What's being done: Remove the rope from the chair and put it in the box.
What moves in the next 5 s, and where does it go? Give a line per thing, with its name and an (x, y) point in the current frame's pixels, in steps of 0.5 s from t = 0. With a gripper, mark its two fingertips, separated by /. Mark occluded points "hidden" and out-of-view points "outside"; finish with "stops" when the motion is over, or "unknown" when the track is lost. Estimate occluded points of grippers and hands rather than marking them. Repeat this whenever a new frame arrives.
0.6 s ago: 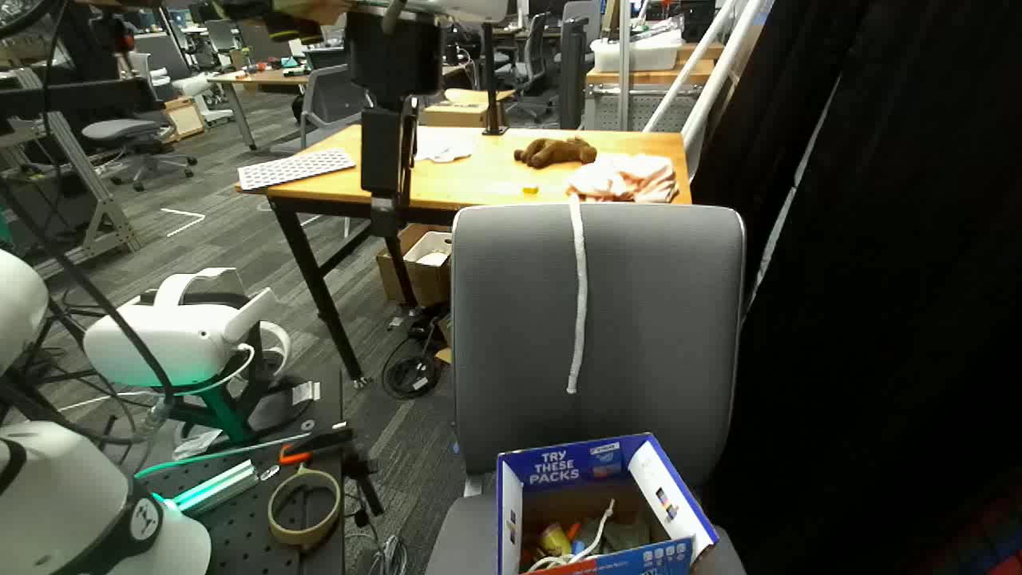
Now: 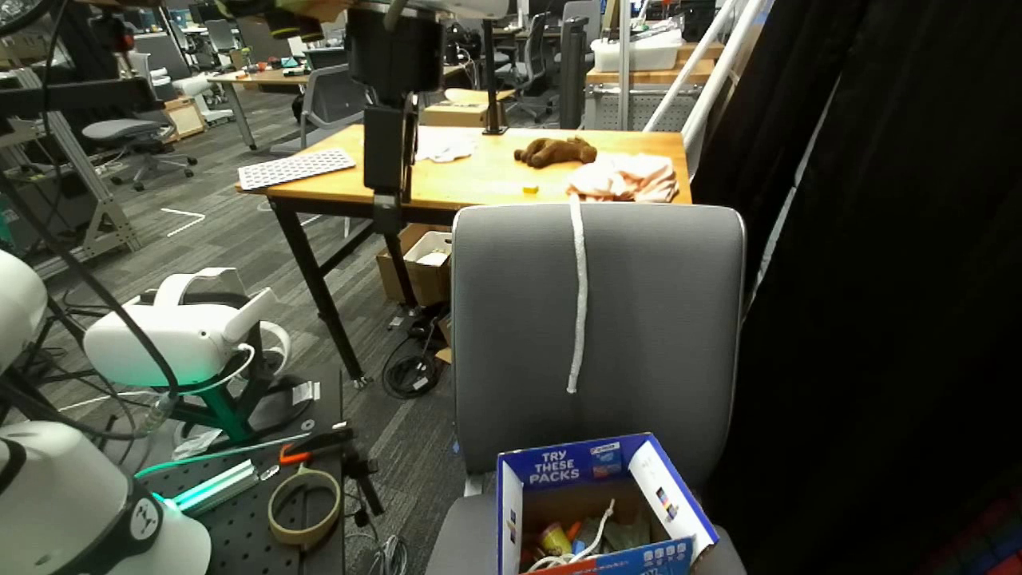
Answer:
white rope: (580, 291) (580, 291) (580, 291) (580, 291) (580, 291) (580, 291) (575, 289) (562, 286) (564, 248) (550, 168) (513, 116)
gripper: (389, 234)/(401, 206) (463, 201)/(439, 191) (541, 175)/(495, 175) (596, 176)/(545, 178) (599, 194)/(545, 193) (597, 213)/(545, 208) (580, 210)/(544, 202) (569, 206)/(562, 204) (572, 184)/(566, 183) (558, 46)/(552, 47) outside

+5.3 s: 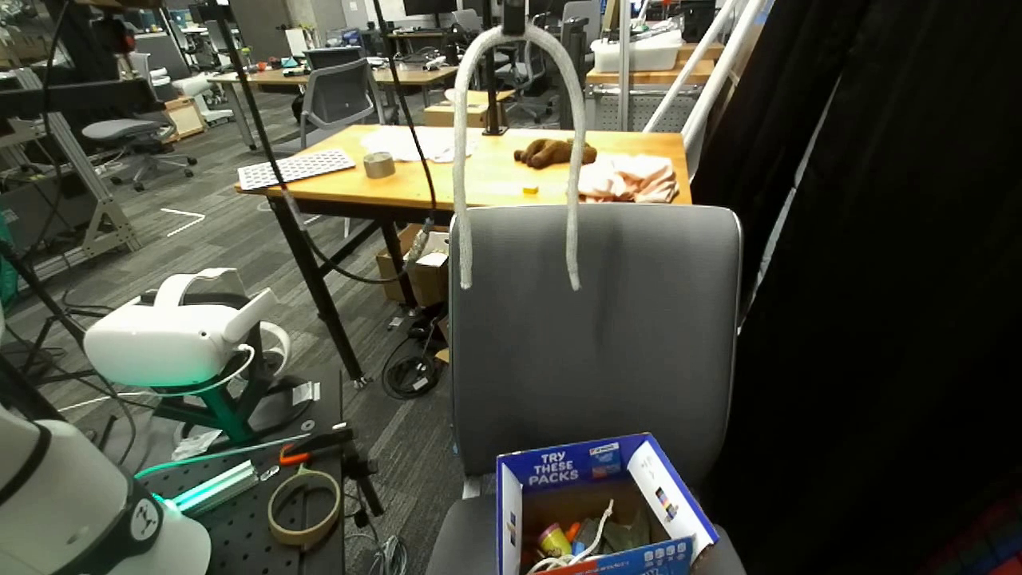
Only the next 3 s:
white rope: (519, 147) (526, 238) (513, 302) (502, 360) (539, 375) (560, 434) (560, 500)
gripper: (515, 32)/(514, 36) (530, 144)/(531, 146) (506, 216)/(508, 218) (507, 263)/(510, 265) (530, 287)/(534, 289) (540, 290)/(557, 294) (539, 291)/(558, 295)

